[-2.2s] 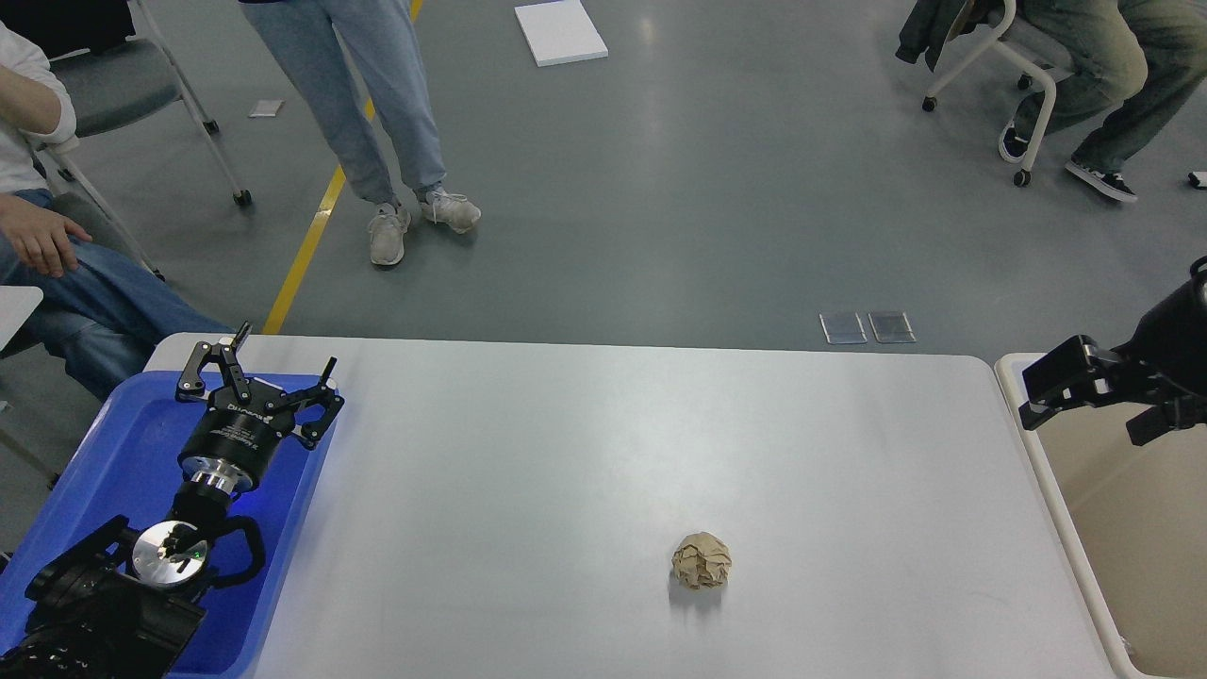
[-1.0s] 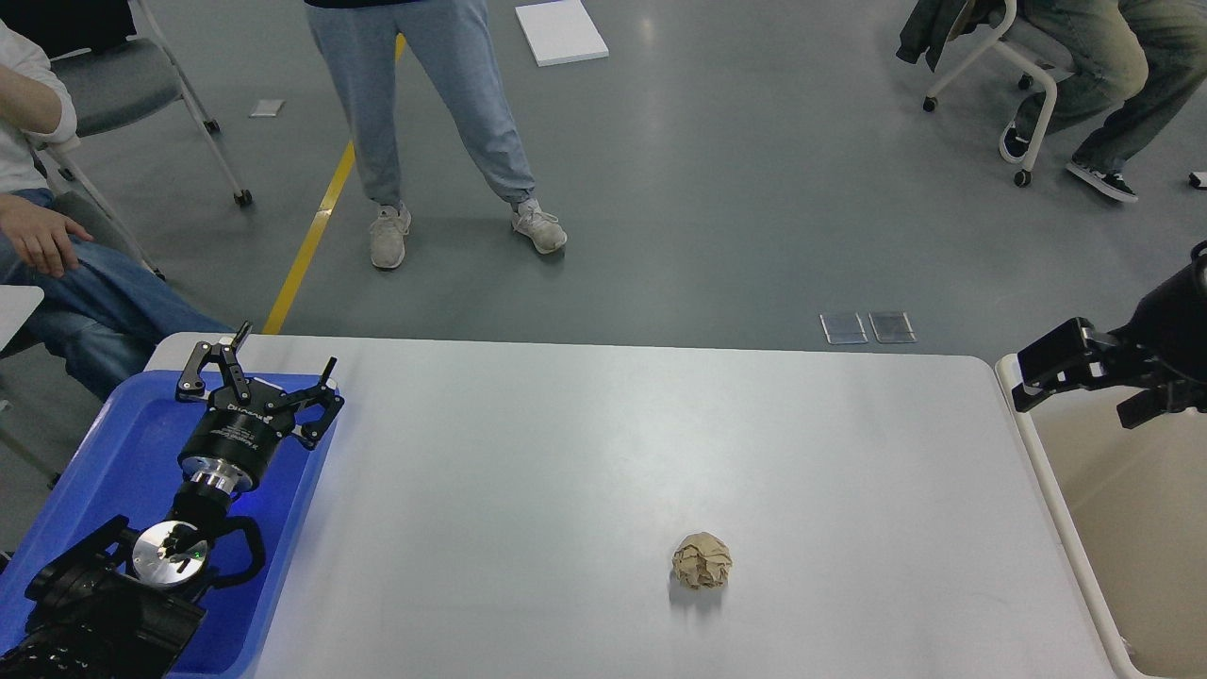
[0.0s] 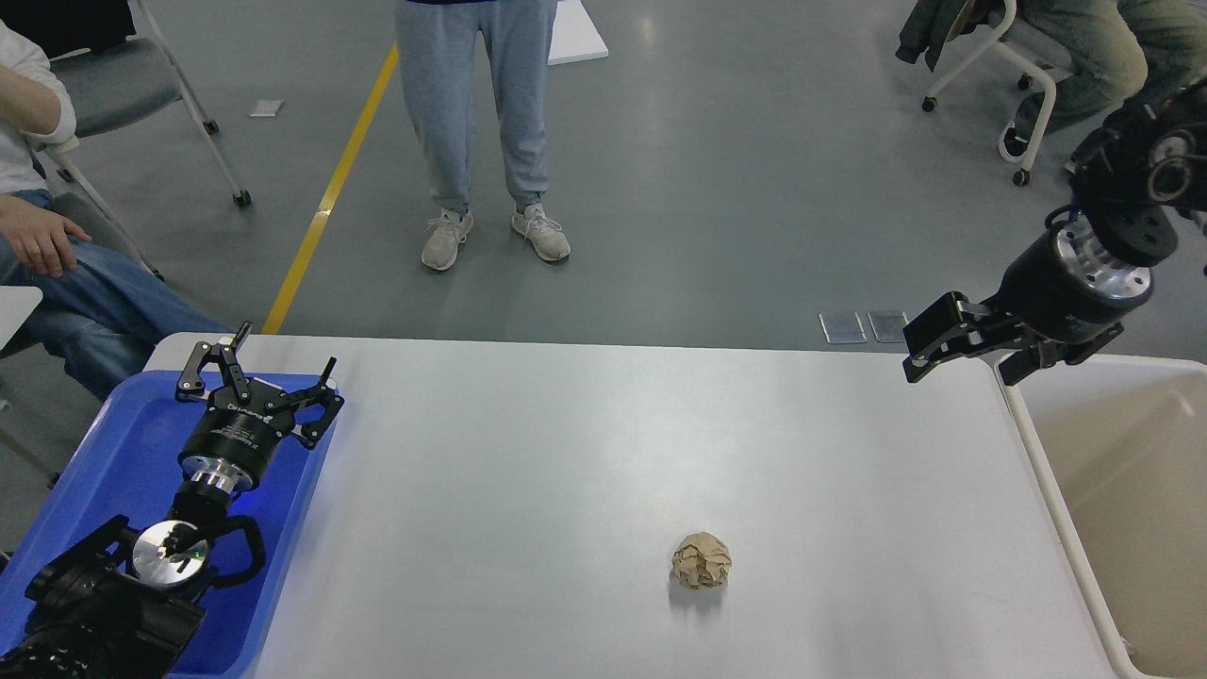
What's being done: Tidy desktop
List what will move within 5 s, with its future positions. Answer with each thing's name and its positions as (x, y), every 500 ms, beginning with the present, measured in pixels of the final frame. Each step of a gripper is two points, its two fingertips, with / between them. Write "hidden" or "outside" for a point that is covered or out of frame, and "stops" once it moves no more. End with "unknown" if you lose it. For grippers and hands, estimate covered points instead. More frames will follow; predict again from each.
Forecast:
crumpled brown paper ball: (702, 560) (702, 560) (702, 560) (702, 560) (702, 560) (702, 560) (702, 560) (702, 560) (702, 560) (712, 560) (725, 542)
robot's right gripper: (891, 357)/(976, 363) (765, 376)/(842, 371) (679, 436)/(751, 424) (683, 470)/(753, 466) (682, 512)/(751, 513) (650, 522)/(718, 531) (659, 535)/(725, 545) (664, 537)/(728, 544) (652, 536)/(709, 532) (677, 554)/(708, 548) (717, 554)/(717, 554)

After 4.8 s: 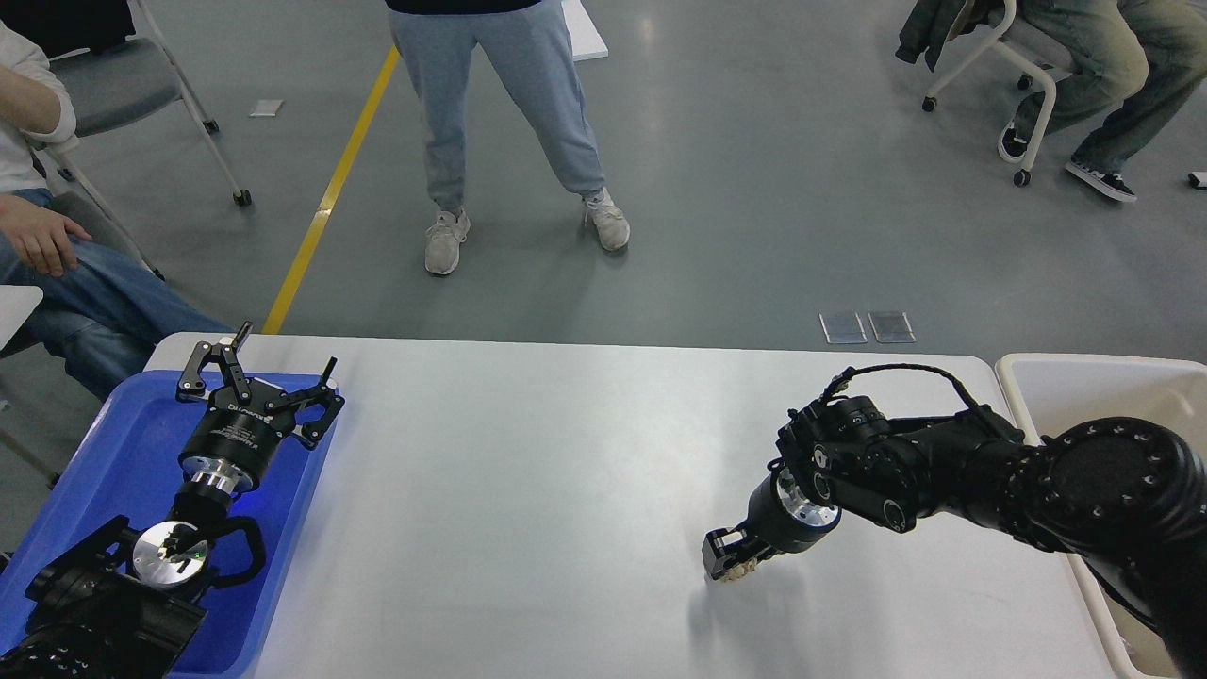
crumpled brown paper ball: (734, 558) (707, 510) (707, 418) (775, 334) (835, 285) (992, 293) (1192, 338) hidden (1196, 492) (1154, 505) hidden
robot's right gripper: (710, 557)/(710, 557) (697, 521)/(697, 521) (674, 423)/(674, 423) (741, 330)/(741, 330) (784, 279)/(784, 279) (941, 280)/(941, 280) (1188, 325)/(1188, 325) outside (1191, 470)/(1204, 477) (1113, 470)/(1190, 511) (1141, 382)/outside

